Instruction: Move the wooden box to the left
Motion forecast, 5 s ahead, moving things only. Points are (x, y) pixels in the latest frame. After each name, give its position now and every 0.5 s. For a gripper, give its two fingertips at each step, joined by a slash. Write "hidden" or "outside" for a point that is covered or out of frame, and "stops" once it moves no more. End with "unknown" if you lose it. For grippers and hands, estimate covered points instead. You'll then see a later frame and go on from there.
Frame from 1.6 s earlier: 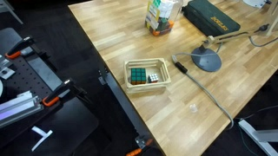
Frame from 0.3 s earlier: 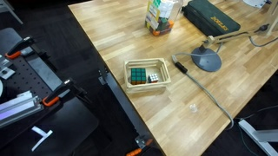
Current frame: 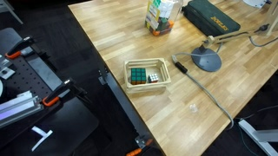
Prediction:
black two-finger gripper: outside outside outside outside outside outside (131, 0)/(144, 14) (139, 2)/(152, 26) (143, 11)/(156, 36) (148, 26)/(157, 50) (153, 40)/(159, 63)

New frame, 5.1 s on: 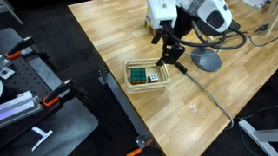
wooden slatted box: (147, 75) (147, 75) (147, 75) (147, 75) (147, 75) (147, 77) (146, 79) (147, 78) (148, 76) (147, 70) (142, 64)
large green-topped Rubik's cube: (139, 77) (139, 77) (139, 77) (139, 77) (139, 77) (138, 78) (138, 80) (138, 81) (140, 78) (139, 73) (135, 67)
small white-topped Rubik's cube: (153, 79) (153, 79) (153, 79) (153, 79) (153, 79) (153, 80) (152, 82) (153, 81) (155, 78) (154, 72) (149, 65)
black two-finger gripper: (154, 42)/(159, 65) (153, 43)/(158, 65) (150, 46)/(155, 67) (143, 51)/(148, 71) (142, 56)/(146, 75) (143, 60)/(146, 70) (145, 62)/(146, 65) (145, 62)/(146, 65) (145, 58)/(146, 62) (143, 53)/(144, 56) (137, 48)/(139, 51)

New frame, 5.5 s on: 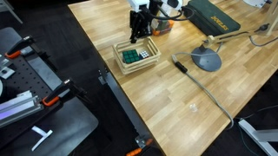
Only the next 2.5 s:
wooden slatted box: (136, 55) (131, 48) (122, 36) (126, 42) (133, 42) (133, 46)
large green-topped Rubik's cube: (131, 58) (129, 52) (122, 39) (129, 45) (137, 46) (137, 50)
small white-topped Rubik's cube: (144, 56) (139, 47) (128, 33) (130, 38) (136, 38) (137, 42)
black two-finger gripper: (132, 40)/(133, 42) (124, 35)/(126, 37) (110, 24)/(113, 26) (112, 34)/(115, 35) (119, 36)/(123, 36) (120, 37)/(127, 38)

